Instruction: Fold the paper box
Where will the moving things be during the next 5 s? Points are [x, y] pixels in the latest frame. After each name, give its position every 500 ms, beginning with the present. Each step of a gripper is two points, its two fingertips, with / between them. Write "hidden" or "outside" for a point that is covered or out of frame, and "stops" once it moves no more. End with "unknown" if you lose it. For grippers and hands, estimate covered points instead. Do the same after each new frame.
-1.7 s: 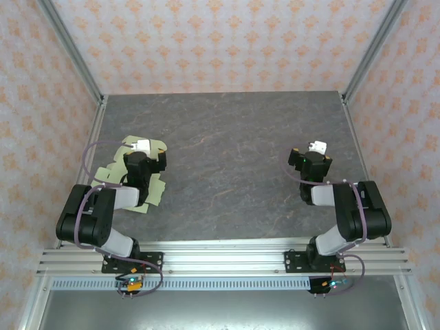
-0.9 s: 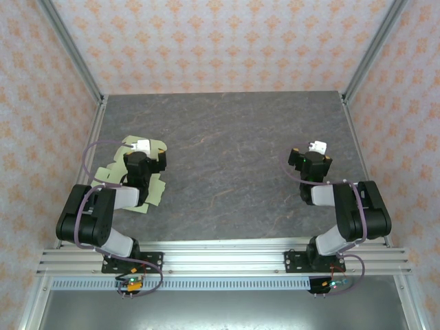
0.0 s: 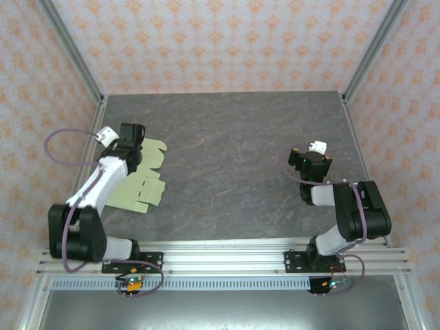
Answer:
light green paper box: [131, 175] [167, 176] [203, 176] [217, 176] [217, 176] [219, 175] [226, 173] [226, 173] [226, 173] [229, 173] [234, 172]
robot's left gripper: [104, 161]/[124, 144] [132, 185]/[150, 169] [195, 185]/[215, 173] [195, 162]/[219, 154] [138, 181]/[159, 166] [182, 194]/[201, 185] [195, 179]/[215, 171] [160, 172]/[181, 160] [174, 186]/[194, 176] [210, 201]/[228, 193] [205, 184]/[225, 179]
robot's right gripper: [298, 150]/[322, 156] [298, 150]/[322, 156] [299, 150]/[322, 156] [302, 149]/[326, 156] [298, 140]/[317, 154] [273, 173]/[290, 187] [273, 176]/[290, 192] [242, 198]/[264, 205] [241, 192]/[265, 194] [259, 176]/[283, 182] [265, 181]/[278, 201]

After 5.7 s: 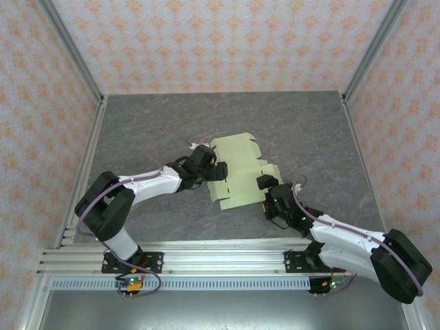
light green paper box: [240, 171] [239, 171] [237, 170] [234, 167] [237, 160] [250, 146] [255, 136] [247, 154] [241, 172] stops
robot's left gripper: [200, 170]/[222, 169] [195, 178]/[218, 177] [195, 178]/[218, 177] [195, 178]/[218, 177] [203, 180]/[226, 178] [191, 163]/[214, 159] [165, 161]/[189, 152] [157, 172]/[180, 161] [185, 182]/[205, 178] [202, 184]/[216, 183] [210, 184]/[210, 184]
robot's right gripper: [259, 180]/[264, 200] [264, 182]/[268, 202] [261, 183]/[267, 201] [259, 177]/[264, 189] [257, 173]/[258, 176] [257, 154]/[257, 154] [265, 135]/[266, 134] [238, 197]/[242, 187] [257, 171]/[283, 164] [266, 179]/[291, 184] [247, 193]/[270, 186]

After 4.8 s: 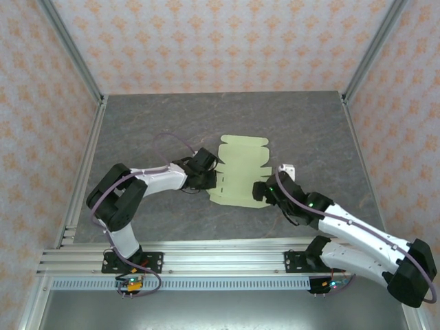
light green paper box: [241, 172] [237, 173] [233, 174] [232, 172] [231, 172] [229, 169] [225, 166] [225, 165] [218, 169] [211, 177] [225, 187]
robot's left gripper: [210, 182]/[211, 182] [207, 191]/[207, 191] [205, 192]/[205, 192] [198, 193]/[210, 187] [193, 190]/[205, 184] [204, 190]/[204, 190] [202, 183]/[202, 183] [204, 185]/[204, 185] [188, 184]/[203, 175] [158, 167]/[177, 159] [179, 172]/[196, 169]
robot's right gripper: [259, 186]/[284, 188] [233, 212]/[246, 191] [230, 208]/[232, 197] [227, 204]/[229, 198] [226, 206]/[227, 200] [228, 176]/[242, 175] [243, 176]/[253, 191] [241, 184]/[245, 193] [239, 181]/[240, 182] [245, 170]/[245, 170] [244, 166]/[244, 165]

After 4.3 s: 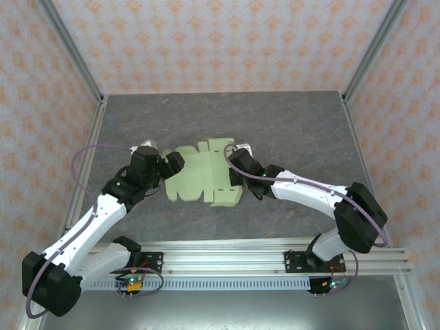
light green paper box: [206, 173] [219, 183] [233, 193] [238, 200] [237, 201] [237, 196] [239, 189] [240, 185] [240, 183] [239, 183] [234, 184]
robot's left gripper: [162, 168]/[179, 159] [172, 169]/[189, 163] [191, 171]/[209, 173] [197, 175]/[211, 178] [202, 175]/[206, 177] [202, 177]/[202, 177] [203, 175]/[203, 175] [204, 176]/[204, 176] [204, 174]/[204, 174] [201, 175]/[201, 175] [199, 175]/[199, 175]
robot's right gripper: [237, 169]/[238, 169] [244, 162]/[245, 162] [240, 163]/[240, 163] [241, 167]/[241, 166] [238, 168]/[238, 166] [231, 160]/[238, 147] [213, 186]/[232, 180] [210, 187]/[229, 184] [217, 182]/[231, 181] [220, 183]/[234, 184] [222, 183]/[233, 185]

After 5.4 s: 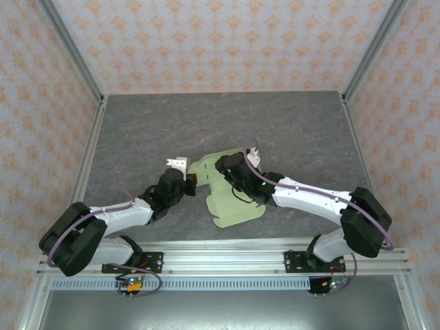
light green paper box: [230, 185] [228, 188] [226, 184] [225, 181] [228, 182] [228, 182] [224, 176] stops
robot's left gripper: [194, 174]/[194, 174] [192, 175]/[192, 175] [189, 174]/[190, 174] [175, 173]/[190, 173] [166, 179]/[185, 179] [177, 176]/[192, 178] [146, 182]/[166, 177] [161, 180]/[181, 179] [179, 179]/[188, 181] [185, 178]/[196, 181] [181, 176]/[194, 179]
robot's right gripper: [221, 162]/[231, 172] [211, 151]/[217, 167] [218, 153]/[219, 155] [212, 152]/[213, 153] [213, 158]/[213, 159] [214, 160]/[214, 161] [208, 151]/[208, 152] [206, 153]/[207, 154] stops

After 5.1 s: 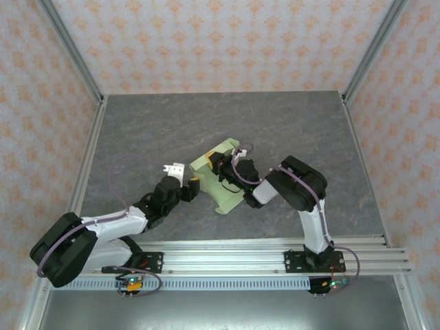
light green paper box: [222, 175] [222, 176] [222, 177] [221, 179] [219, 180] [218, 181] [218, 178] [222, 164] [236, 157] [239, 161] [237, 166]
robot's left gripper: [180, 176]/[196, 179] [182, 175]/[200, 179] [181, 175]/[202, 181] [178, 178]/[198, 182] [178, 179]/[199, 183] [158, 184]/[179, 185] [163, 183]/[184, 187] [175, 179]/[197, 188] [189, 156]/[210, 169] [198, 160]/[213, 174] [204, 162]/[214, 170]
robot's right gripper: [206, 155]/[206, 156] [206, 156]/[206, 157] [204, 158]/[204, 159] [202, 160]/[202, 161] [201, 161]/[201, 162] [200, 164]/[200, 165] [202, 159]/[202, 160] [210, 144]/[210, 144] [225, 136]/[225, 136] [226, 140]/[226, 140] [222, 146]/[222, 147]

